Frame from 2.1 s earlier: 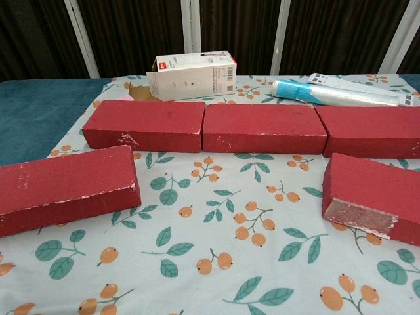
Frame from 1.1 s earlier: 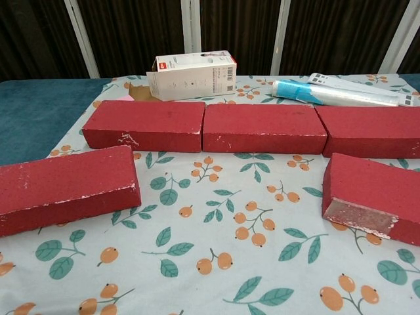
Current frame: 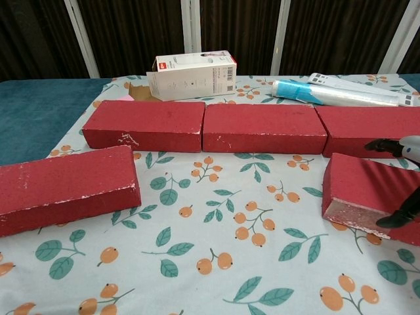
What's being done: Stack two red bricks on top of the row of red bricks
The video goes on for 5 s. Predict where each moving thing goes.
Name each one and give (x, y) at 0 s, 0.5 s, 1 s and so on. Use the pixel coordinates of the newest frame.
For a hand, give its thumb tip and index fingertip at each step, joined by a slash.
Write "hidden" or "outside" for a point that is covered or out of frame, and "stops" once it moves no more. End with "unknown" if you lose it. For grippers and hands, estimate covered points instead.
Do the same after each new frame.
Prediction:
red brick with grey patch: (400, 202) (403, 201) (404, 202) (405, 203) (400, 141) (359, 84) (329, 77) (336, 94) (330, 101) (327, 103) (327, 105)
right robot hand: (379, 224)/(366, 147) (392, 227)/(380, 154) (403, 233)/(387, 161) (407, 234)/(391, 164) (406, 172)/(389, 102) (361, 112)/(339, 48) (325, 99)/(302, 49) (329, 114)/(309, 68) (323, 120)/(303, 75) (320, 122)/(301, 77) (321, 124)/(302, 79)

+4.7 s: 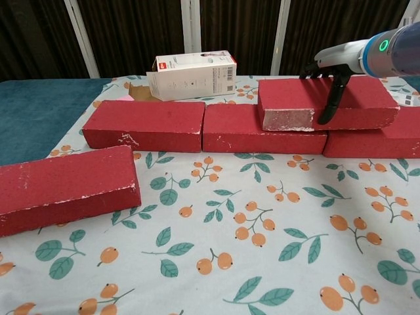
right robot hand: (320, 123)/(301, 78) (321, 126)/(302, 81) (321, 129)/(303, 84) (320, 129)/(302, 85) (323, 131)/(301, 85) (325, 128)/(301, 82) (336, 125)/(306, 78) (419, 115)/(384, 62) outside outside outside

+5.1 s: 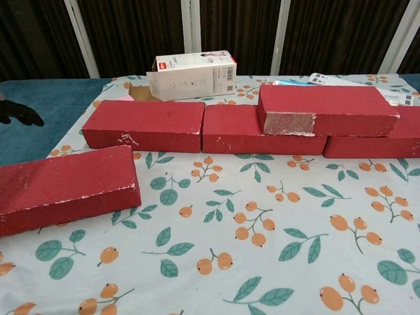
red brick with chipped edges: (58, 191) (58, 191) (58, 191) (58, 191) (58, 191) (58, 191) (58, 191) (58, 191) (56, 190) (53, 188) (52, 183)
left robot hand: (0, 187)/(42, 124) (22, 193)/(57, 129) (35, 197)/(66, 133) (49, 203)/(79, 140) (55, 205)/(87, 142) (58, 206)/(90, 143) (56, 211)/(89, 147) (53, 213)/(86, 150) (47, 213)/(79, 151) (40, 213)/(73, 150) (38, 208)/(70, 147)

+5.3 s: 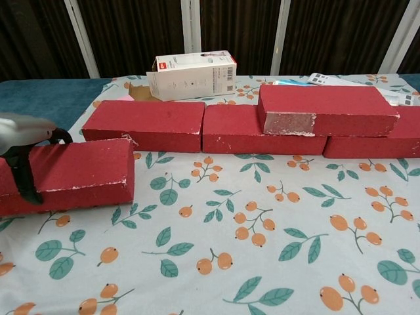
red brick with chipped edges: (53, 178) (64, 117) (104, 78) (143, 78) (162, 92) (175, 98) (185, 101) (189, 100) (197, 104) (200, 104) (202, 105)
left robot hand: (39, 201)/(70, 143) (43, 140)/(81, 82) (88, 95)/(122, 50) (130, 92)/(157, 54) (150, 104)/(176, 68) (164, 110)/(189, 73) (174, 113)/(197, 76) (179, 113)/(200, 76) (187, 116)/(208, 79) (190, 117)/(210, 79) (192, 118)/(211, 80)

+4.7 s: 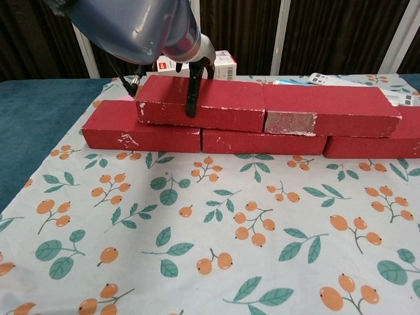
left robot hand: (191, 116)/(211, 79) (193, 119)/(212, 81) (189, 120)/(208, 83) (189, 121)/(209, 83) (186, 124)/(207, 81) (187, 114)/(206, 75) (185, 90)/(207, 45) (123, 73)/(142, 28) (98, 101)/(121, 67) (114, 119)/(135, 91) (122, 122)/(143, 92)

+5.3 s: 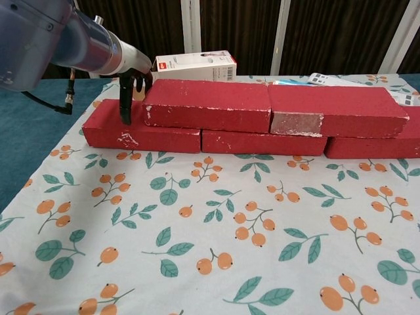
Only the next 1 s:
left robot hand: (127, 123)/(148, 93) (114, 111)/(132, 86) (69, 98)/(96, 59)

